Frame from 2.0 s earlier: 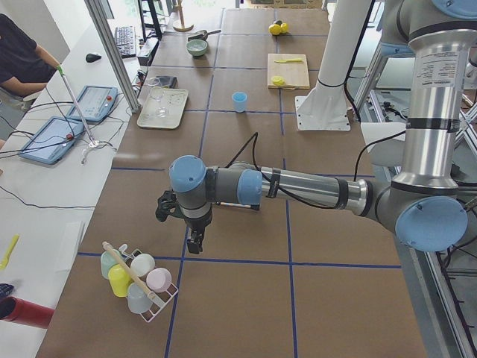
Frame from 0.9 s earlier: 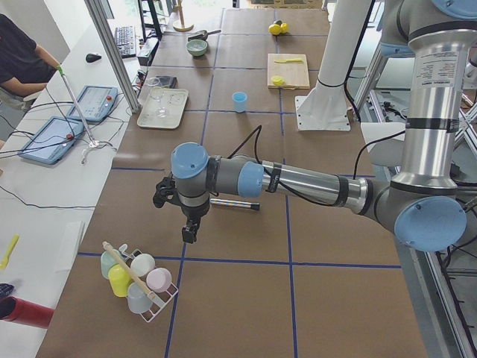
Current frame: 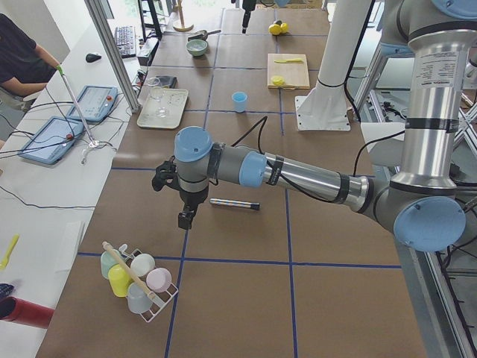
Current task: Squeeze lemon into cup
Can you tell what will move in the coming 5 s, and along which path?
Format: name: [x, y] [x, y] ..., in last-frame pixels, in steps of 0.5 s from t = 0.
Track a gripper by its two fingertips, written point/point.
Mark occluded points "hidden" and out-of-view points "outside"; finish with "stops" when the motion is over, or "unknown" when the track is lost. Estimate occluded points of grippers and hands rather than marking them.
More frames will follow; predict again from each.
robot's right gripper: [244, 35]/[246, 29] [258, 50]/[260, 43] [269, 63]/[269, 55] [273, 75]/[273, 67] [276, 80]/[276, 71] [278, 83]/[278, 74] [279, 85]/[279, 76] stops

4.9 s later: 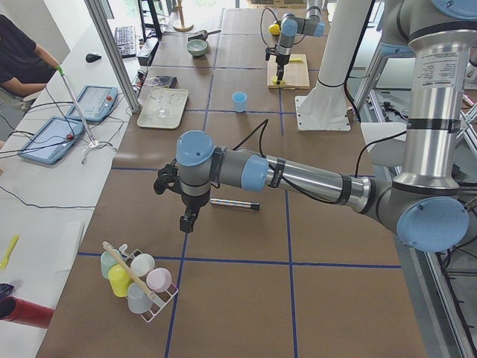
yellow lemon slice: [277, 78] [276, 78] [276, 78] [275, 77] [274, 75] [268, 72] [262, 69] [254, 68] [244, 74] [237, 77] hidden
yellow lemon slice: [277, 80] [277, 79] [277, 79] [277, 78] [276, 77] [270, 74] [264, 71] [256, 85] [251, 107] stops
robot's right gripper: [278, 86]/[277, 78] [278, 85]/[277, 79] [277, 85]/[277, 79] [276, 84]/[276, 79] [276, 82]/[276, 78] [271, 79]/[271, 74] [263, 76]/[264, 72] [256, 76]/[257, 71] [244, 84]/[245, 80] [237, 91]/[238, 87] [236, 93]/[237, 89]

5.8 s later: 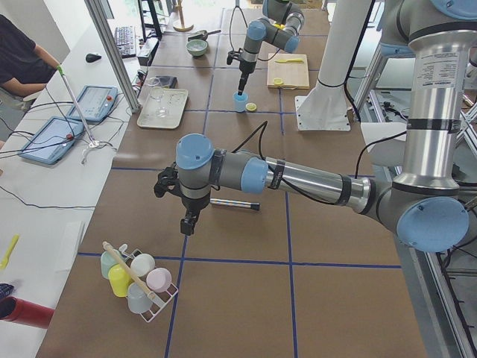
robot's left gripper: [191, 232]/[202, 208] [190, 231]/[202, 207] [182, 220]/[195, 197] [176, 199]/[187, 177] [190, 191]/[198, 170] [204, 191]/[211, 171] [213, 198]/[219, 180] [220, 200]/[226, 183] [221, 209]/[227, 192] [220, 215]/[226, 197] [220, 213]/[225, 195]
robot's right gripper: [240, 97]/[243, 89] [239, 95]/[242, 86] [226, 74]/[229, 65] [217, 50]/[217, 39] [217, 29]/[216, 20] [220, 19]/[219, 10] [222, 15]/[221, 7] stops

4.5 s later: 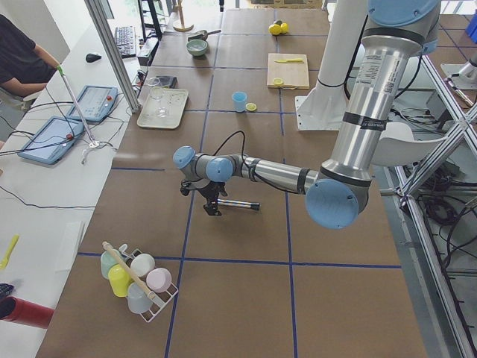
steel muddler with black tip: [235, 204] [235, 204] [235, 204] [234, 202] [227, 188] [220, 173] [216, 145] [212, 113] [209, 80] [215, 76] [222, 73]
robot's left gripper: [220, 215]/[226, 197] [220, 213]/[225, 195] [222, 212]/[226, 195] [224, 211]/[227, 198] [225, 203]/[227, 197] [214, 178]/[216, 173] [195, 138]/[199, 134] [191, 98]/[195, 95] [202, 76]/[205, 72] [214, 66]/[217, 62] [220, 66]/[223, 61]

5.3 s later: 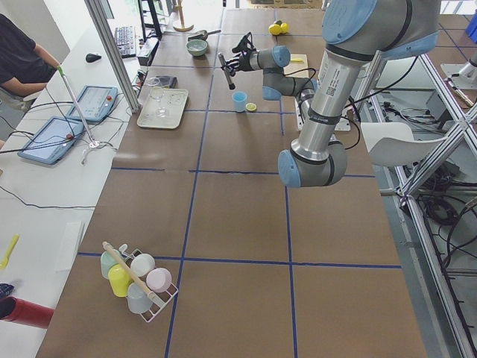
steel muddler with black tip: [227, 72] [230, 77] [233, 81] [237, 86] [239, 89] [237, 85] [234, 79] [226, 73] [214, 76] [202, 82] [207, 105]
robot's left gripper: [222, 69]/[225, 65] [225, 73]/[228, 69] [225, 79]/[228, 75] [232, 83]/[234, 79] [235, 87]/[237, 83] [235, 82]/[238, 78] [230, 75]/[233, 71] [221, 70]/[224, 66] [209, 70]/[212, 66] [195, 79]/[199, 75] [198, 99]/[202, 94]

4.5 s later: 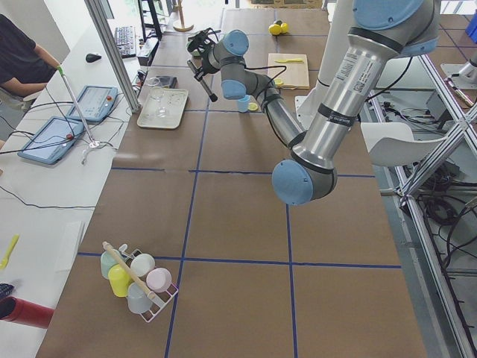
steel muddler with black tip: [202, 81] [207, 104] [212, 127] [219, 149] [228, 165] [236, 176] [237, 187] [236, 189] [235, 192] stops
robot's left gripper: [195, 78]/[199, 74] [198, 97]/[201, 92] [198, 124]/[201, 119] [209, 152]/[210, 147] [222, 167]/[223, 163] [228, 179]/[229, 175] [228, 190]/[229, 186] [227, 195]/[228, 190] [223, 198]/[225, 188] [203, 187]/[208, 173] [172, 187]/[182, 169]
robot's right gripper: [227, 5]/outside [230, 4]/outside [236, 6]/[236, 1] stops

